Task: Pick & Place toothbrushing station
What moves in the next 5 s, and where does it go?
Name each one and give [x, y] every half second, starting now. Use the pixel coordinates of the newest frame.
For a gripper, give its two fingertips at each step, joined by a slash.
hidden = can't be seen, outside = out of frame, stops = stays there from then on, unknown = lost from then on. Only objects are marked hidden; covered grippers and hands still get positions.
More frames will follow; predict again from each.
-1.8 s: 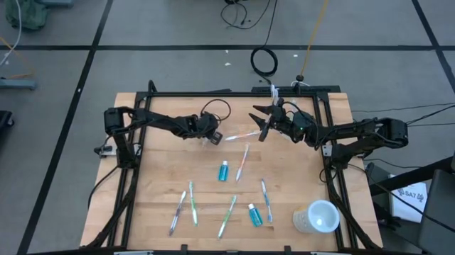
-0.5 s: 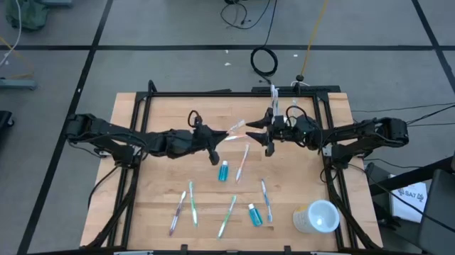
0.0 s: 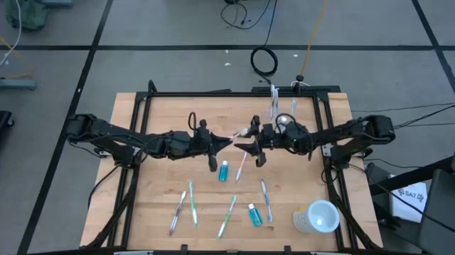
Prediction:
small white toothpaste tube: [239, 135] [238, 137] [238, 137] [247, 130] [270, 122] [293, 115] [300, 113] [292, 119] [281, 127] [296, 120] [295, 116]
robot's left gripper: [232, 141]/[232, 141] [231, 142]/[231, 143] [230, 140]/[231, 144] [228, 140]/[230, 146] [226, 139]/[229, 145] [224, 136]/[227, 142] stops
robot's right gripper: [235, 143]/[234, 135] [232, 138]/[232, 135] [231, 138]/[231, 137] [242, 129]/[243, 128] [281, 107]/[282, 107] [295, 107]/[296, 107] [300, 109]/[301, 109] [293, 112]/[294, 112] [274, 126]/[275, 125] [299, 116]/[300, 115] [298, 112]/[299, 112]

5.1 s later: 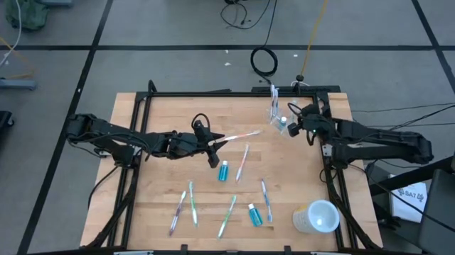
blue mouthwash bottle: [223, 171] [223, 171] [223, 171] [224, 172] [224, 172] [225, 172] [225, 172] [225, 172] [227, 168] [234, 159] [241, 151]
robot's left gripper: [225, 135]/[228, 141] [225, 135]/[228, 141] [225, 136]/[228, 141] [219, 140]/[223, 144] [225, 161]/[228, 164] [224, 167]/[227, 171] [223, 169]/[225, 177] [219, 169]/[219, 179] [229, 163]/[230, 171] [245, 151]/[247, 159] [246, 144]/[249, 152]
robot's right gripper: [297, 112]/[298, 112] [297, 111]/[302, 109] [294, 100]/[301, 96] [264, 123]/[266, 116] [258, 125]/[259, 120] [258, 125]/[259, 120] [258, 126]/[259, 120] [258, 126]/[259, 120] [256, 128]/[258, 122] [250, 142]/[249, 133] [251, 148]/[249, 137]

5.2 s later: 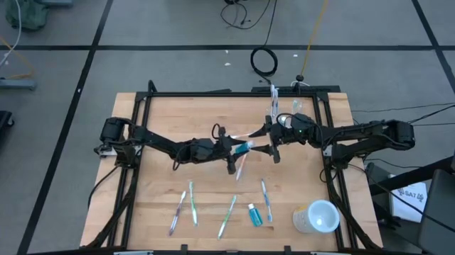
blue mouthwash bottle: [243, 147] [244, 146] [245, 144] [245, 142] [251, 134] [272, 117] [276, 108] [277, 108] [279, 111] [281, 114] [281, 117]
robot's left gripper: [247, 143]/[249, 150] [247, 140]/[249, 148] [247, 138]/[250, 146] [247, 137]/[250, 146] [242, 136]/[247, 147] [238, 133]/[244, 144] [239, 132]/[244, 143] [240, 135]/[244, 146] stops
robot's right gripper: [251, 148]/[249, 137] [250, 145]/[249, 137] [250, 143]/[249, 138] [250, 141]/[249, 136] [252, 135]/[252, 131] [272, 113]/[275, 109] [274, 106]/[277, 103] [275, 105]/[278, 103] [278, 108]/[282, 105] [282, 109]/[286, 107] [281, 114]/[284, 112]

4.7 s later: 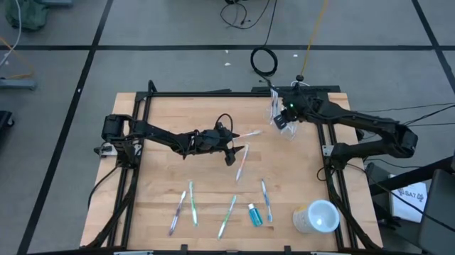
robot's left gripper: [240, 136]/[244, 147] [240, 136]/[244, 147] [240, 136]/[244, 147] [240, 136]/[244, 147] [239, 137]/[244, 147] [237, 138]/[241, 149] [233, 135]/[239, 145] [246, 124]/[250, 135] [230, 128]/[235, 138] [226, 136]/[230, 143] [227, 138]/[228, 139]
robot's right gripper: [282, 112]/[285, 110] [280, 115]/[283, 113] [274, 110]/[280, 105] [264, 130]/[267, 124] [259, 159]/[260, 152] [268, 173]/[268, 166] [268, 170]/[268, 163] [270, 169]/[270, 162] [270, 169]/[270, 162] [269, 169]/[270, 162] [260, 159]/[261, 152]

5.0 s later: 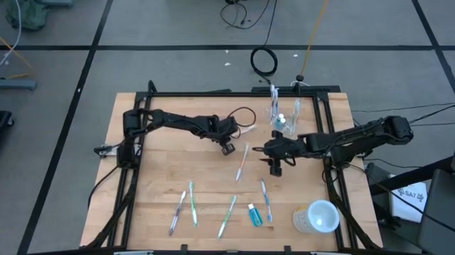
pink and white toothbrush: [240, 132] [245, 120] [243, 125] [242, 129] [242, 131] [241, 132] [246, 128] [257, 119] [269, 110] [273, 104] [274, 101]
robot's left gripper: [227, 138]/[228, 139] [229, 128]/[229, 128] [227, 135]/[227, 135] [225, 135]/[226, 136] [224, 134]/[225, 136] [224, 136]/[225, 138] [226, 137]/[227, 139] [225, 129]/[228, 137] [219, 134]/[222, 141] [221, 129]/[224, 136] [221, 121]/[224, 127]
robot's right gripper: [260, 159]/[261, 152] [246, 146]/[248, 139] [237, 134]/[240, 126] [238, 130]/[240, 124] [238, 130]/[239, 129] [238, 131]/[238, 130] [238, 132]/[238, 131] [238, 131]/[239, 130] [259, 112]/[259, 111] [273, 105]/[274, 104] [279, 100]/[279, 100]

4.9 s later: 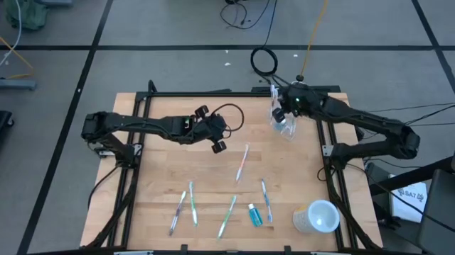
robot's left gripper: [222, 122]/[225, 128] [220, 119]/[224, 125] [220, 119]/[224, 125] [220, 119]/[224, 125] [220, 119]/[224, 125] [225, 134]/[227, 140] [249, 176]/[246, 183] [253, 204]/[249, 211] [254, 204]/[250, 211] [252, 202]/[248, 209] [255, 204]/[251, 211]
robot's right gripper: [279, 100]/[280, 99] [273, 103]/[274, 102] [272, 103]/[276, 100] [273, 100]/[277, 97] [266, 139]/[268, 135] [258, 153]/[258, 148] stops

